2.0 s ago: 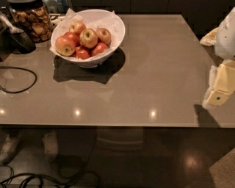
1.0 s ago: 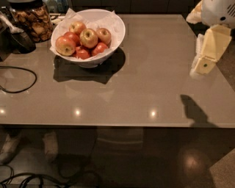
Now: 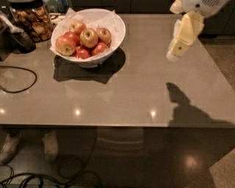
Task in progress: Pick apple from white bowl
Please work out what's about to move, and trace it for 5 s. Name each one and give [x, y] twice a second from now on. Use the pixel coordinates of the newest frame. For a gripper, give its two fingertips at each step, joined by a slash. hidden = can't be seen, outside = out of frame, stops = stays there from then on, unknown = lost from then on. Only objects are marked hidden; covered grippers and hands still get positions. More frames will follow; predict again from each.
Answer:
cream two-finger gripper: [171, 60]/[169, 56] [169, 55]/[167, 51] [161, 48]/[159, 45] [151, 41]/[149, 37] [140, 33]/[138, 29] [131, 32]/[129, 29] [118, 30]/[116, 28] [115, 29]/[114, 26] [109, 28]/[108, 25] [101, 27]/[100, 24] [92, 26]/[93, 23]

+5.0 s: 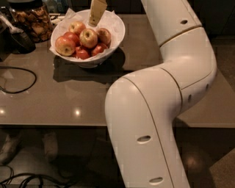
cream two-finger gripper: [92, 26]/[93, 23] [90, 30]/[91, 26] [89, 35]/[90, 30] [87, 37]/[89, 31] [87, 39]/[88, 32] [86, 41]/[88, 34] [85, 44]/[87, 36] [84, 46]/[87, 37] [85, 48]/[87, 38] [86, 51]/[88, 39] [86, 49]/[88, 40]

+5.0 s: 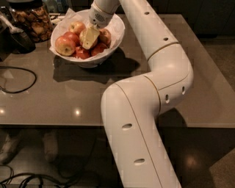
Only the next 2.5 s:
yellow-red apple: [89, 38] [88, 38] [88, 39] [84, 30] [79, 21] [75, 16]
cream two-finger gripper: [86, 49]/[88, 40] [85, 49]/[87, 41] [85, 50]/[87, 41] [81, 41]/[84, 33] [76, 34]/[79, 25] [73, 30]/[76, 22]

